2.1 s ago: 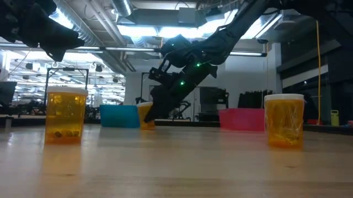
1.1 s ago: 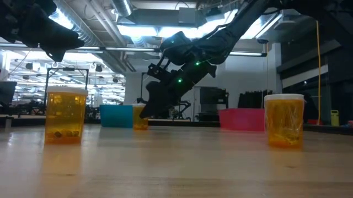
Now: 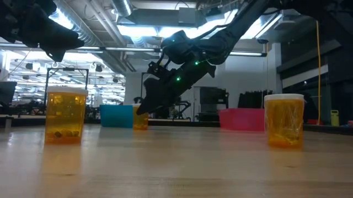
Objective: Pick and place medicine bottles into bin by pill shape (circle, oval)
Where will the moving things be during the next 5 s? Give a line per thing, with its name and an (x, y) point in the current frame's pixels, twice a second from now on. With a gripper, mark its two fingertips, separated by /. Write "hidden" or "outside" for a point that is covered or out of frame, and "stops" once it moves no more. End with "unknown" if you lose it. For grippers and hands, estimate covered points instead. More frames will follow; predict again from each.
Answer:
amber pill bottle with white cap: (140, 117) (140, 115) (139, 113) (138, 112) (136, 109) (135, 106) (133, 103) hidden hidden hidden hidden
robot's right gripper: (137, 113)/(148, 113) (137, 117)/(146, 117) (133, 117)/(142, 116) (133, 111)/(138, 111) (120, 77)/(126, 77) (120, 93)/(127, 94) (121, 92)/(130, 93) (134, 93)/(141, 94) (163, 87)/(169, 87) (209, 67)/(209, 71) (297, 86)/(296, 92)

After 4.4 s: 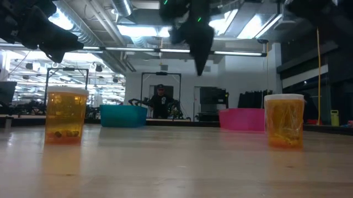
amber pill bottle with white cap: (66, 115) (66, 115) (66, 115) (66, 115) (66, 115) (66, 115) (66, 115) (66, 115) (66, 115) (71, 113) (83, 103)
robot's left gripper: (83, 46)/(77, 40) (83, 46)/(77, 40) (82, 44)/(77, 38) (61, 57)/(49, 49) (28, 89)/(14, 82) (31, 102)/(17, 96) (42, 112)/(15, 105) (60, 123)/(30, 121) (86, 114)/(64, 113) (87, 120)/(68, 121) (101, 105)/(90, 103)
robot's right gripper: (199, 75)/(200, 78) (271, 77)/(270, 82) (344, 109)/(339, 120) (336, 102)/(331, 113) stops

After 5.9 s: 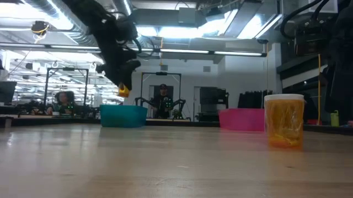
amber pill bottle with white cap: (125, 86) (125, 105) (125, 113) hidden hidden hidden hidden hidden hidden hidden hidden
amber pill bottle with white cap: (284, 120) (284, 120) (284, 120) (284, 120) (283, 120) (266, 115) (238, 104) (163, 58) (130, 70) (133, 104) (129, 112)
robot's left gripper: (124, 88)/(130, 89) (120, 98)/(127, 99) (120, 95)/(128, 96) (133, 68)/(137, 64) (131, 54)/(131, 47) (128, 52)/(127, 46) (114, 42)/(114, 36) (110, 25)/(108, 18) (112, 18)/(110, 11) stops
robot's right gripper: (336, 101)/(330, 113) (338, 101)/(329, 113) (338, 102)/(329, 113) outside/(331, 136) (299, 133)/(281, 131) (263, 139)/(253, 135) (232, 126)/(230, 123) (151, 65)/(156, 67) (119, 70)/(125, 73) (119, 91)/(129, 92) (124, 59)/(134, 66)

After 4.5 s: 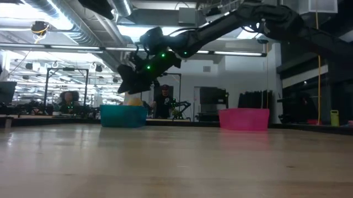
amber pill bottle with white cap: (133, 104) (129, 112) stops
robot's left gripper: (112, 18)/(110, 12) (111, 19)/(109, 13) (92, 9)/outside (99, 20)/(95, 12) (105, 42)/(98, 34) (104, 63)/(98, 57) (104, 67)/(99, 61) stops
robot's right gripper: (119, 91)/(129, 92) (124, 59)/(134, 66) (188, 63)/(193, 67) (254, 32)/(247, 52) (254, 29)/(252, 47) (255, 30)/(252, 46) (255, 35)/(252, 49) (279, 49)/(264, 63) (314, 35)/(285, 52) (316, 27)/(286, 45) (316, 28)/(286, 46)

